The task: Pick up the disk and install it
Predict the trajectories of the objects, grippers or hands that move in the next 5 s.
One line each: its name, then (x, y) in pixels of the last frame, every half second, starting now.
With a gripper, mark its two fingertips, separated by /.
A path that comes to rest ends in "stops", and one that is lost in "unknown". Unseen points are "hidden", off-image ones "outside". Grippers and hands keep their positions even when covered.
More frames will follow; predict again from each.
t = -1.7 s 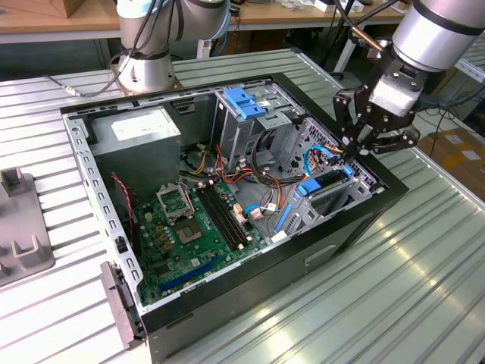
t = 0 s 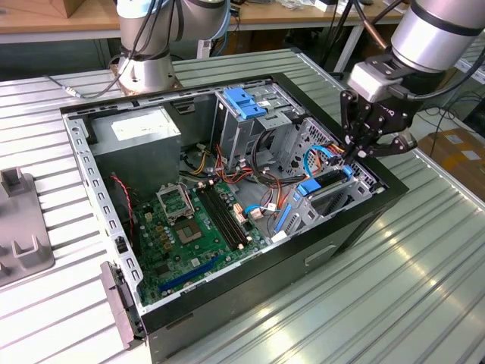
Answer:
multicolored SATA power cable: (327, 152) (327, 152) (327, 152) (326, 153) (326, 155) (324, 158) (322, 159) stops
gripper: (349, 156)/(352, 159) (350, 156)/(352, 159) (349, 156)/(352, 159) (347, 157)/(350, 160) (343, 160)/(346, 164) (339, 162)/(342, 165) (337, 161)/(340, 165) (338, 163)/(340, 166) (337, 164)/(339, 168) stops

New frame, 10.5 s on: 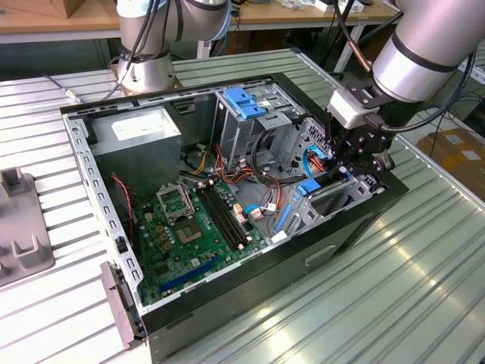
gripper: (331, 170)/(334, 173) (329, 167)/(336, 177) (330, 165)/(337, 175) (331, 161)/(339, 171) (334, 163)/(336, 165) (338, 161)/(338, 161) (344, 157)/(344, 157) (348, 152)/(348, 152) stops

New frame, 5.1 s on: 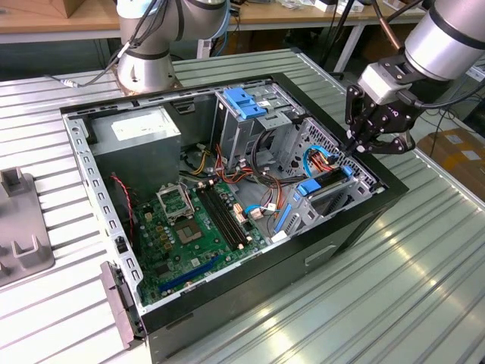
gripper: (350, 150)/(351, 151) (347, 146)/(354, 155) (345, 142)/(357, 158) (347, 138)/(359, 154) (342, 140)/(354, 155) (339, 141)/(350, 157) (337, 144)/(349, 160) (334, 146)/(345, 162) (331, 150)/(343, 165) (331, 150)/(343, 166) (336, 157)/(338, 160)

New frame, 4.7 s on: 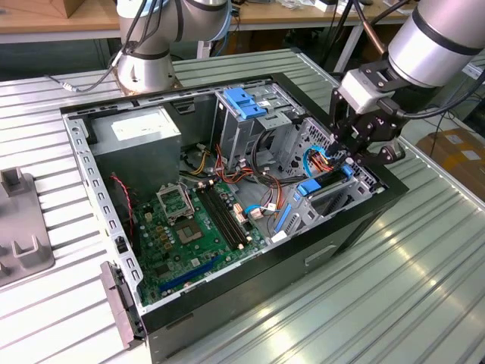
gripper: (332, 153)/(341, 164) (336, 157)/(338, 160) (336, 158)/(338, 161) (336, 161)/(338, 164) (335, 164)/(337, 167) (334, 167)/(336, 170) (333, 169)/(335, 172) (332, 170)/(334, 173) (332, 173)/(334, 176) stops

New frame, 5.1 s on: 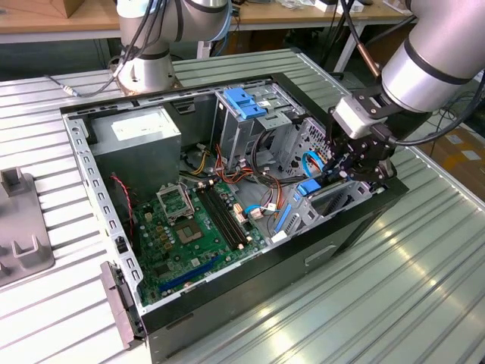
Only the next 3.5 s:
gripper: (331, 171)/(336, 178) (334, 164)/(339, 171) (336, 167)/(337, 167) (335, 171)/(335, 171) (334, 173)/(335, 174) (335, 175)/(335, 175) (336, 175)/(336, 175) (340, 169)/(340, 169)

